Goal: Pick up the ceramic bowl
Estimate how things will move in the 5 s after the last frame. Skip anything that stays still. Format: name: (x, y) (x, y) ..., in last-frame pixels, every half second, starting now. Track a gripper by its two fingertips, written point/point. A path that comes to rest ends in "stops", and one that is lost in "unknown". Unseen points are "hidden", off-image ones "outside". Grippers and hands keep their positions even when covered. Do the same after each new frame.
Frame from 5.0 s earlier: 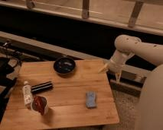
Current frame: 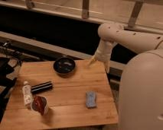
robot's right gripper: (89, 67)/(107, 72) (86, 66)/(104, 70) (83, 65)/(101, 69) (79, 63)/(98, 66) (78, 61)/(96, 65) (70, 53)/(88, 56) (66, 55)/(83, 56) (63, 57)/(80, 58) (62, 59)/(78, 59) (61, 61)/(77, 61) (58, 63)/(74, 62)

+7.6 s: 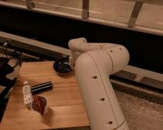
dark ceramic bowl: (64, 67) (64, 67) (64, 67) (64, 67) (64, 67) (63, 68) (60, 68) (60, 66) (59, 65) (58, 65) (56, 64)
robot's right gripper: (70, 69)/(76, 70) (66, 67)/(79, 70) (66, 68)/(80, 70) (67, 70)/(81, 73) (70, 72)/(76, 73) (72, 70)/(73, 71) (70, 68)/(72, 68) (70, 64)/(71, 64) (69, 63)/(70, 63) (68, 63)/(70, 63) (67, 62)/(69, 62)

